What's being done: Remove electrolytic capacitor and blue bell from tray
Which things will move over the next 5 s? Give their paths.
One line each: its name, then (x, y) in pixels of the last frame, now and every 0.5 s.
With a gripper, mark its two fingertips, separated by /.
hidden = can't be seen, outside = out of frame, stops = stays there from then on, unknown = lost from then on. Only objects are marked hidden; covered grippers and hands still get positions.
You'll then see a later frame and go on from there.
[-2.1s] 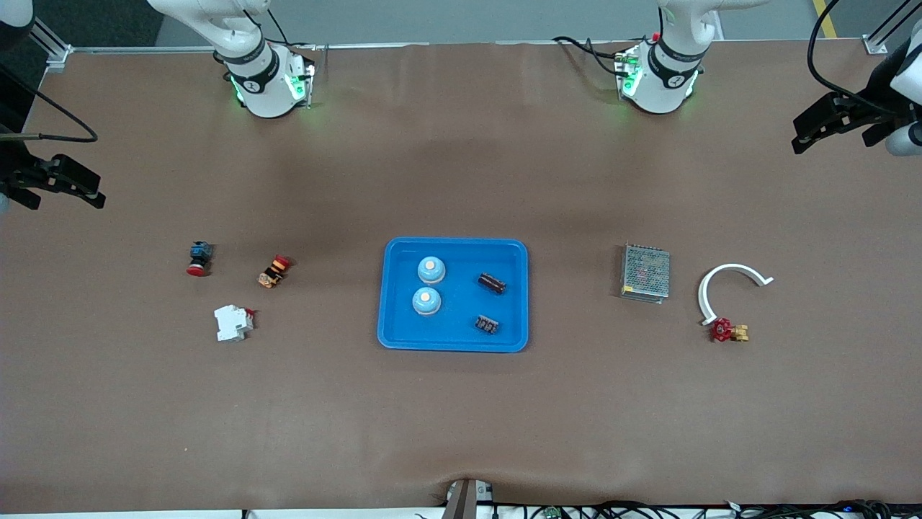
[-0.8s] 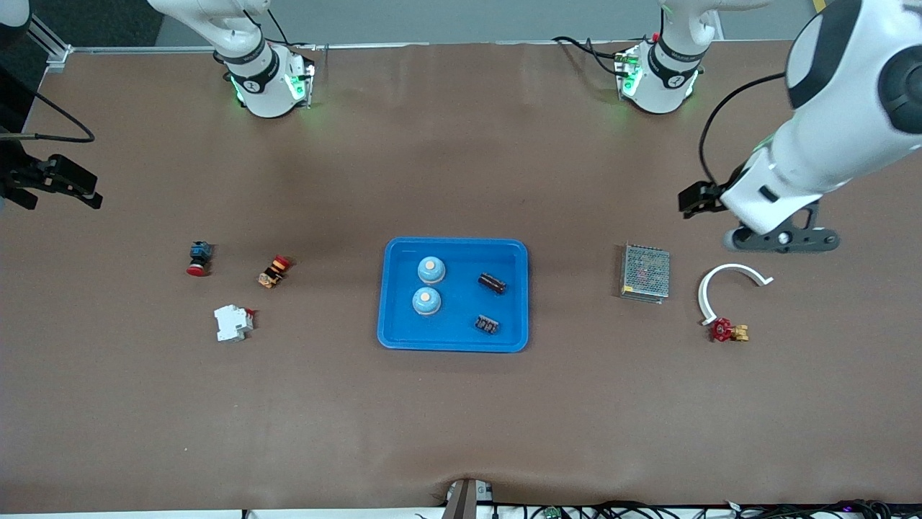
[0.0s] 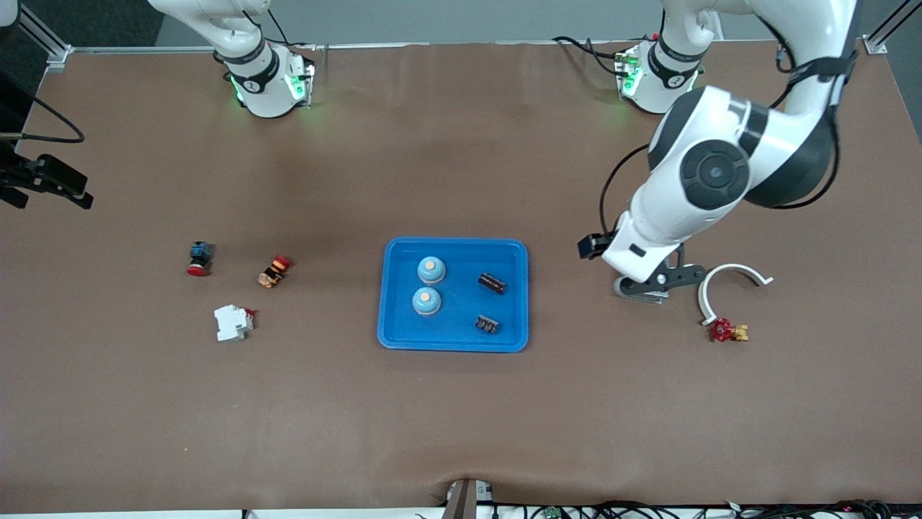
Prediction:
robot's left gripper: (593, 254)/(641, 246) (530, 277)/(571, 262) (490, 289)/(522, 267) (483, 291)/(504, 268) (486, 291)/(501, 274) (490, 298)/(498, 289) (529, 310)/(537, 300) (598, 311)/(607, 300) (642, 297)/(654, 288) (697, 266)/(708, 257) (733, 269)/(744, 261)
robot's right gripper: (29, 204)/(89, 204) (122, 221)/(177, 222) (238, 231)/(289, 235) (323, 256)/(368, 262) (366, 266)/(407, 272) (389, 267)/(429, 271) (402, 265)/(440, 268) (406, 266)/(444, 268) stops

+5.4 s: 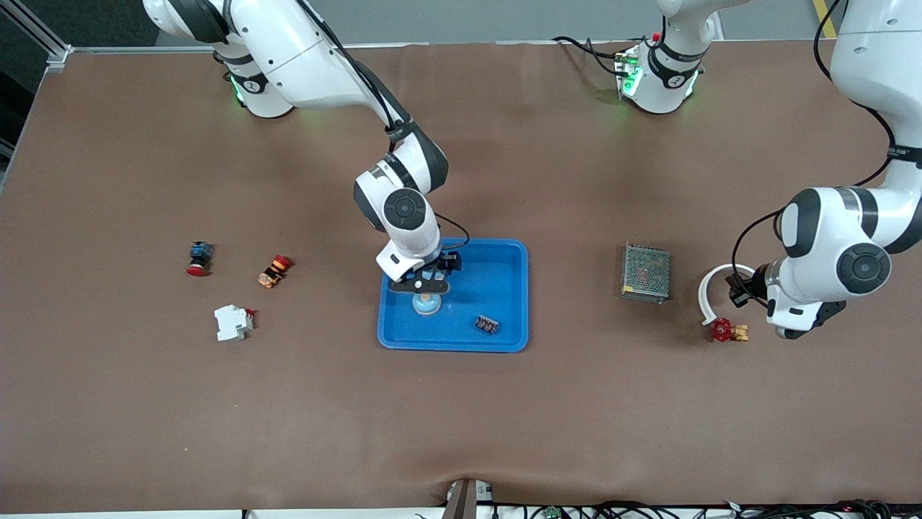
light blue bell: (431, 270) hidden hidden hidden hidden (174, 310) (163, 326) (175, 332) (183, 332) stops
robot's left gripper: (736, 292)/(747, 285) (747, 299)/(757, 292) (741, 306)/(758, 295) (735, 319)/(769, 298) (670, 334)/(701, 307) (563, 339)/(590, 308) (515, 354)/(533, 327) (491, 341)/(506, 318) (486, 334)/(497, 311) (480, 332)/(491, 312) (480, 331)/(485, 320)
robot's right gripper: (413, 269)/(448, 270) (420, 271)/(444, 272) (422, 269)/(447, 270) (364, 263)/(393, 258) (248, 291)/(276, 276) (155, 320)/(179, 298) (149, 337)/(170, 314) (161, 343)/(180, 320) (171, 343)/(189, 321) stops

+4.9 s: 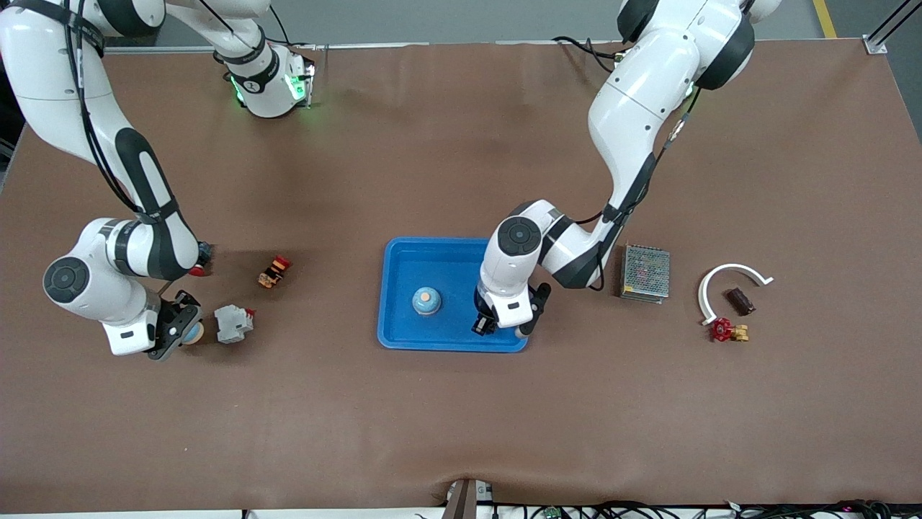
short black electrolytic capacitor: (487, 324) (504, 319) (544, 309) (612, 293) (679, 272) (722, 253) (715, 250) (709, 248) (703, 249) stops
robot's left gripper: (481, 330)/(486, 319) (495, 323)/(503, 312) (554, 309)/(566, 298) (619, 297)/(633, 286) (688, 271)/(703, 263) (737, 245)/(753, 238) (736, 242)/(749, 235) (702, 247)/(714, 241) (683, 257)/(705, 243) (700, 288)/(735, 266) (731, 300)/(772, 275)
robot's right gripper: (177, 342)/(195, 320) (179, 344)/(197, 322) (179, 346)/(200, 321) (173, 347)/(199, 315) (163, 346)/(198, 317) (216, 325)/(261, 311) (304, 294)/(348, 298) (364, 288)/(406, 300) (406, 290)/(444, 305) (414, 293)/(450, 308) (406, 292)/(443, 302)

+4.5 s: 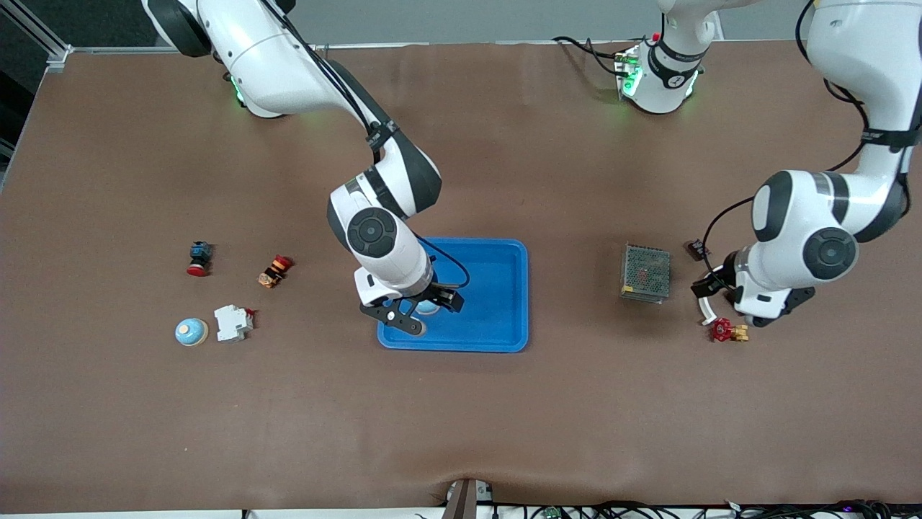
light blue bell: (426, 301) (426, 301) (426, 301) (426, 301) (426, 301) (425, 301) (419, 299) (382, 291) (309, 285) (268, 277) (255, 271)
robot's left gripper: (699, 287)/(733, 265) (729, 300)/(770, 275) (767, 268)/(818, 248) (788, 238)/(850, 225) (814, 176)/(881, 168) (812, 168)/(877, 160) (812, 165)/(878, 158) (809, 165)/(874, 158) (806, 165)/(871, 158) (803, 166)/(867, 159) (798, 165)/(863, 159)
robot's right gripper: (414, 293)/(451, 307) (405, 292)/(443, 302) (407, 289)/(443, 298) (408, 292)/(444, 301) (408, 295)/(444, 303) (414, 298)/(439, 304) (409, 298)/(435, 303) (373, 282)/(403, 282) (288, 284)/(320, 275) (246, 282)/(275, 269) (219, 276)/(244, 260)

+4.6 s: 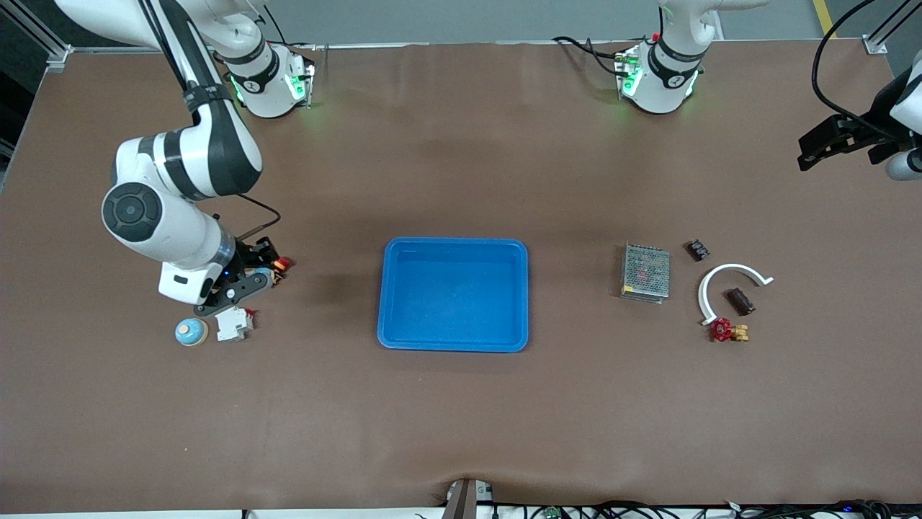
light blue bell: (261, 275) (253, 269) (246, 263) (240, 258) (243, 256) stops
robot's right gripper: (242, 280)/(270, 266) (212, 274)/(236, 258) (216, 268)/(238, 252) (225, 264)/(247, 248) (229, 261)/(251, 246) (234, 261)/(255, 246) (236, 262)/(257, 247) (228, 264)/(258, 244) (212, 260)/(246, 242) (180, 238)/(225, 226) (76, 175)/(135, 168)

